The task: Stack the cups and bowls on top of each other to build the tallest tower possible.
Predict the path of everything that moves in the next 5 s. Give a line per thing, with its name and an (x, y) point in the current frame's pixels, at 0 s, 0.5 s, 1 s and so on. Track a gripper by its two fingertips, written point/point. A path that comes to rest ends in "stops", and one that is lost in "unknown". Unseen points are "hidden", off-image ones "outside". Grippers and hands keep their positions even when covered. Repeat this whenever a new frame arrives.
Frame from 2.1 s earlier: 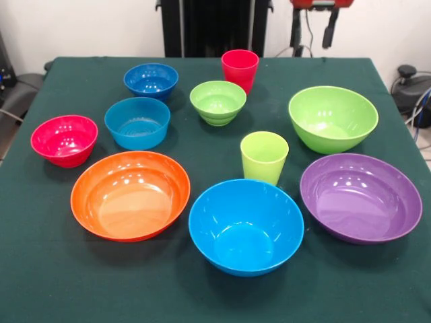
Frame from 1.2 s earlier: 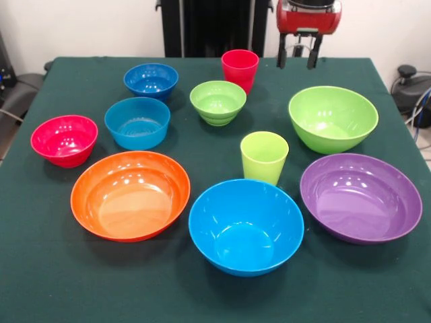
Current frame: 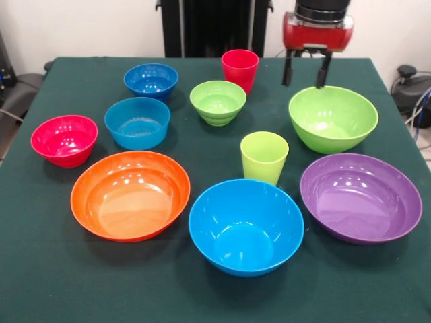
wide purple bowl: (361, 199) (361, 199) (361, 199) (361, 199) (361, 199) (364, 198) (373, 196) (385, 195) stops
gripper: (317, 86)/(293, 84) (353, 102)/(328, 99) (373, 133)/(346, 128) (364, 181)/(338, 174) (383, 192)/(357, 184) (396, 189)/(369, 181) (408, 200)/(381, 192) (418, 203)/(391, 196) outside/(409, 182) outside/(430, 169) outside

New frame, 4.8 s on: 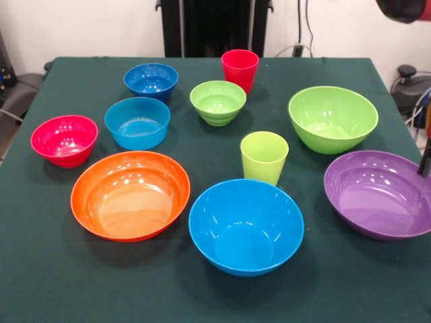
wide purple bowl: (385, 195) (388, 194) (402, 186) (396, 191) (394, 196) (393, 194) (375, 183) (353, 161) (350, 138) (349, 119) (340, 98)
gripper: outside outside outside/(429, 204) outside outside outside outside (413, 166)/(413, 166) (410, 139)/(410, 139) (409, 119)/(409, 119) (397, 100)/(397, 100)

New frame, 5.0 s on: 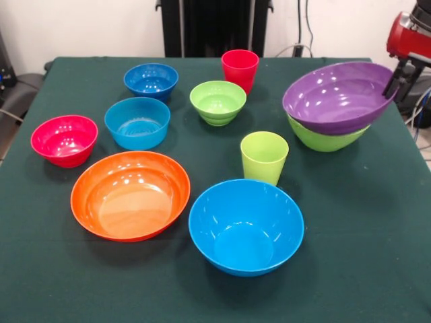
wide purple bowl: (340, 98) (327, 94) (314, 92) (305, 92) (304, 93) (303, 93) (304, 96) (308, 100) stops
large green bowl: (329, 118) (328, 118) (319, 117) (307, 115) (306, 115) stops
gripper: (397, 100)/(397, 100) (379, 98)/(379, 98) (360, 104)/(360, 104) (348, 111)/(348, 111) (349, 112)/(349, 112) (346, 113)/(346, 113) (350, 115)/(350, 115) stops

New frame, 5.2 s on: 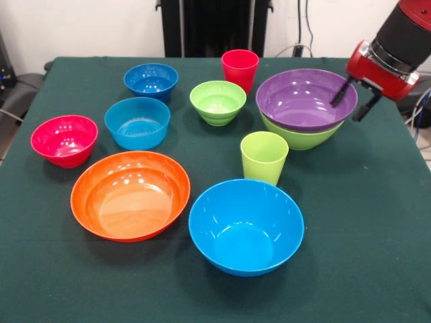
gripper: (350, 116)/(344, 112) (347, 120)/(328, 107) (345, 121)/(325, 107) (334, 118)/(312, 103) (318, 117)/(296, 102) (338, 116)/(315, 102) (353, 112)/(329, 99) (357, 116)/(333, 103) (351, 131)/(328, 119) (346, 137)/(324, 125) (348, 137)/(326, 125)

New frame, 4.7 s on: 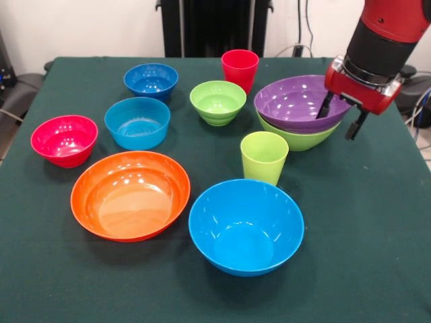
wide purple bowl: (305, 104) (305, 104) (305, 104) (308, 106) (311, 107) (313, 106) (315, 105) (315, 101) (316, 97) stops
large green bowl: (299, 117) (299, 117) (299, 117) (302, 118) (305, 119) (308, 119) (311, 118) (312, 114) (313, 111) stops
gripper: (347, 137)/(325, 125) (348, 137)/(326, 125) (347, 140)/(325, 128) (350, 148)/(328, 137) (350, 154)/(327, 143) (345, 154)/(323, 143) (336, 148)/(314, 137) (336, 134)/(315, 122) (345, 125)/(325, 114) (339, 127)/(318, 115) (337, 128)/(317, 117)

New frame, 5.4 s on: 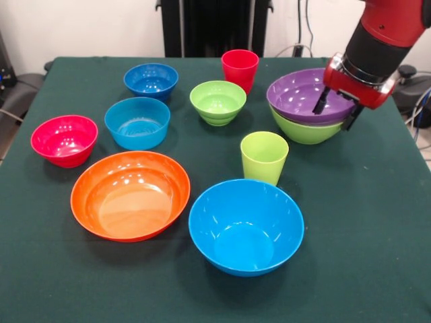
wide purple bowl: (316, 97) (317, 98) (314, 98) (314, 101) (314, 101) (314, 101) (314, 101) (314, 101) (311, 99) (306, 92) (304, 85)
large green bowl: (312, 111) (312, 111) (312, 111) (311, 112) (311, 112) (311, 112) (311, 112) (311, 112) (308, 110) (304, 106) (303, 102)
gripper: (342, 128)/(322, 117) (346, 120)/(325, 108) (339, 106)/(317, 94) (343, 90)/(320, 77) (357, 76)/(332, 64) (374, 81)/(348, 70) (385, 109)/(360, 99) (360, 120)/(337, 109) (340, 113)/(318, 102) (329, 98)/(308, 87) (338, 87)/(317, 77)

